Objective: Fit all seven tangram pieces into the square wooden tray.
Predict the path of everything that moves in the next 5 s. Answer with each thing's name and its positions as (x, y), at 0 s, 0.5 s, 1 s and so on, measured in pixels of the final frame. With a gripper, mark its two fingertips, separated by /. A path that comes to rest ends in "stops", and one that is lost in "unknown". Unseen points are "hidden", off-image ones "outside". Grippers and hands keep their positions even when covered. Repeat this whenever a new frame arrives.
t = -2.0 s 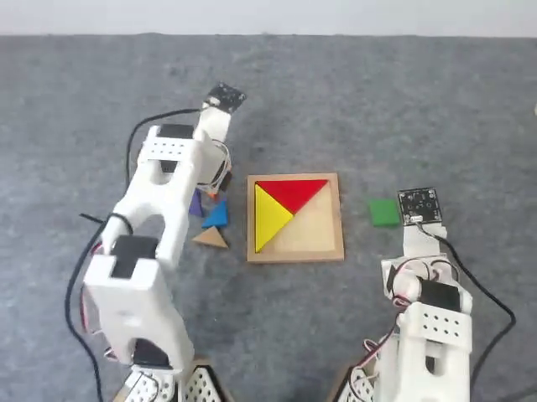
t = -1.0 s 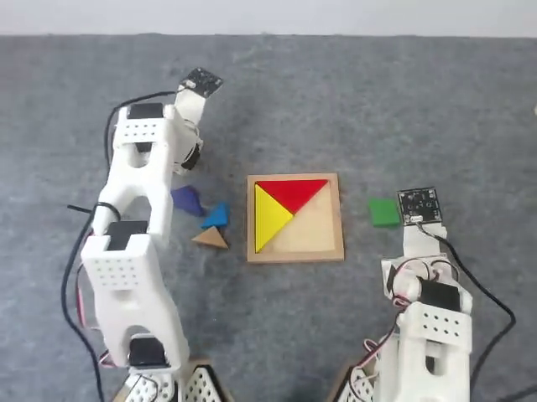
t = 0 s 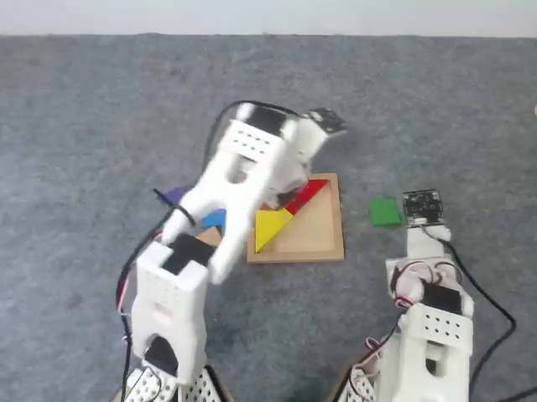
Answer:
orange parallelogram: (279, 196) hidden hidden hidden (300, 193) (296, 191) (293, 189) (291, 189) (300, 195) (306, 200) (306, 202)
square wooden tray: (294, 218) (294, 218) (293, 215) (291, 213) (289, 210) (286, 209) (282, 207) stops
large red triangle: (292, 192) (292, 192) (289, 189) (286, 187) (283, 184) (279, 183) (274, 183) stops
large yellow triangle: (268, 218) (268, 218) (267, 216) (266, 215) (264, 213) (262, 213) stops
left gripper: (269, 189)/(287, 200) (299, 184)/(318, 195) (303, 183)/(323, 195) (299, 183)/(322, 197) (295, 181)/(320, 196) (288, 173)/(311, 186) (281, 166)/(301, 176) (267, 173)/(283, 182) (273, 185)/(287, 194) (286, 192)/(300, 202) (295, 188)/(309, 197)
right gripper: (398, 285)/(417, 285) (421, 285)/(440, 289) (424, 284)/(443, 288) (422, 283)/(441, 287) (420, 282)/(439, 285) (419, 281)/(439, 284) stops

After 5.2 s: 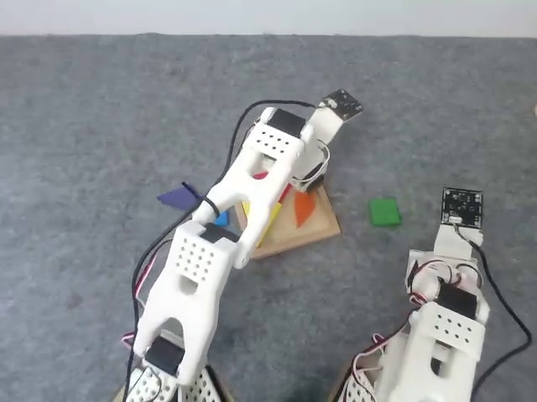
orange parallelogram: (305, 202) (304, 203) (306, 203) hidden (310, 204) hidden hidden hidden hidden hidden (294, 169)
square wooden tray: (281, 207) (281, 207) (281, 207) (282, 207) (283, 207) (283, 209) (277, 197) (276, 193) stops
large red triangle: (273, 183) (273, 183) hidden (274, 182) hidden (275, 183) (266, 173) (264, 170) stops
large yellow triangle: (258, 212) (258, 212) (258, 212) (258, 212) (258, 212) (258, 213) (254, 204) stops
left gripper: (298, 183)/(312, 192) (294, 180)/(308, 188) (277, 207)/(291, 215) (292, 213)/(306, 222) (300, 209)/(314, 218) (306, 228)/(319, 238) (297, 206)/(310, 215) (291, 201)/(305, 210) (287, 201)/(301, 210) (285, 190)/(299, 199) (284, 180)/(298, 188)

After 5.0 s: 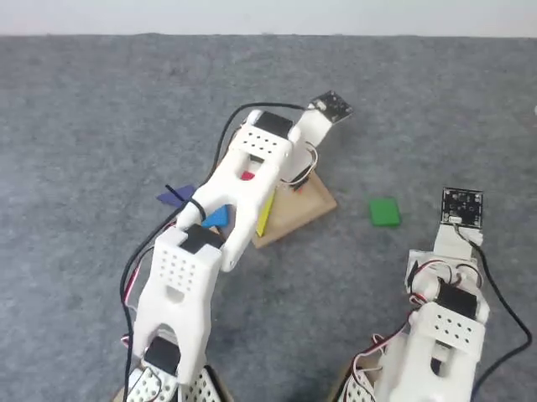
orange parallelogram: (294, 169) hidden (310, 199) stops
small tan triangle: (211, 238) (211, 238) hidden (211, 238) (211, 238) hidden hidden hidden hidden (294, 206) (294, 209)
square wooden tray: (275, 190) (276, 195) (284, 219) stops
large red triangle: (262, 168) (264, 172) (276, 193) stops
large yellow triangle: (253, 200) (253, 203) (260, 224) stops
left gripper: (284, 180)/(298, 188) (288, 220)/(302, 229) (278, 258)/(292, 266) (228, 229)/(246, 238) (199, 235)/(219, 243) (196, 241)/(219, 253) (198, 239)/(221, 253) (204, 227)/(223, 237) (248, 212)/(267, 219) (281, 205)/(301, 211) (285, 207)/(307, 214)

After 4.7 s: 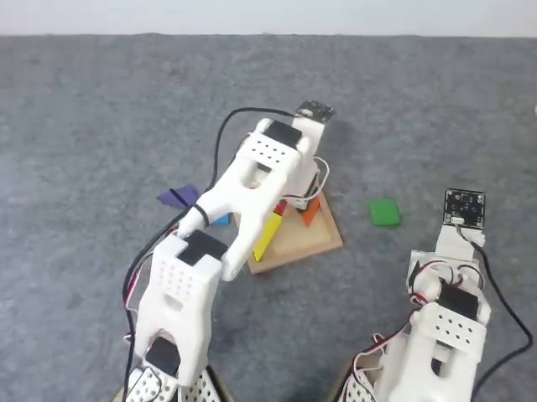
left gripper: (285, 204)/(305, 210) (285, 209)/(309, 216) (286, 199)/(309, 206) (226, 196)/(248, 203) (186, 199)/(209, 204) (163, 199)/(186, 201) stops
right gripper: (418, 281)/(437, 283) (418, 281)/(437, 283) (418, 281)/(437, 283) (418, 281)/(437, 283) (420, 276)/(440, 278) (399, 211)/(425, 207) (373, 204)/(406, 198) (370, 208)/(402, 201) (368, 211)/(397, 205) (358, 211)/(387, 204) (340, 206)/(368, 196)

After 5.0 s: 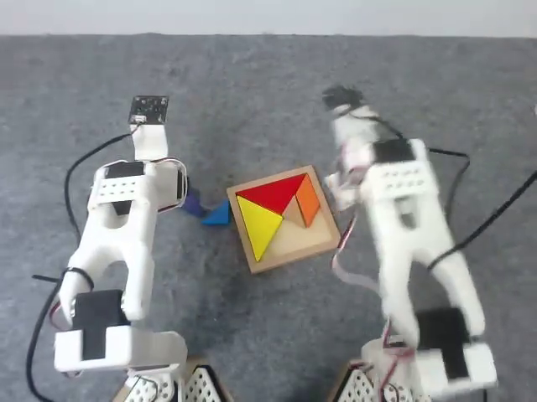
small blue triangle: (217, 217) (217, 217) (217, 217) (217, 217) (217, 217) (217, 217) (217, 217) (217, 216) (216, 216) (219, 208) (221, 201)
left gripper: (161, 199)/(185, 201) (161, 199)/(185, 201) (161, 199)/(185, 201) (161, 199)/(185, 201) (161, 199)/(185, 201) (161, 199)/(185, 201) (165, 200)/(188, 203) (183, 205)/(206, 212) (201, 210)/(224, 221) (197, 208)/(217, 216) (194, 205)/(210, 211)
right gripper: (340, 206)/(368, 196) (272, 248)/(291, 227) (276, 245)/(298, 224) (277, 244)/(300, 224) (279, 240)/(306, 221) (287, 237)/(314, 220) (325, 249)/(353, 232) (351, 269)/(379, 256) (378, 289)/(406, 279) stops

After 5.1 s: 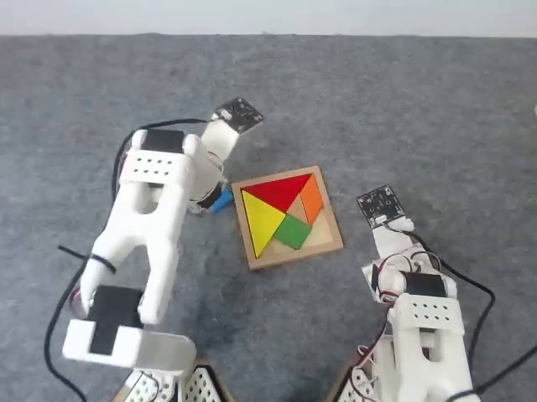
small blue triangle: (222, 199) (221, 199) (220, 199) (218, 198) (216, 192) (213, 185) (211, 180) (211, 180) (211, 180) (213, 176) (216, 171)
left gripper: (193, 204)/(209, 210) (200, 200)/(217, 207) (207, 195)/(225, 203) (212, 191)/(232, 199) (210, 185)/(232, 192) (209, 179)/(232, 185) (207, 175)/(231, 181) (205, 178)/(227, 185) (202, 181)/(223, 188) (206, 174)/(230, 180) (209, 166)/(237, 171)

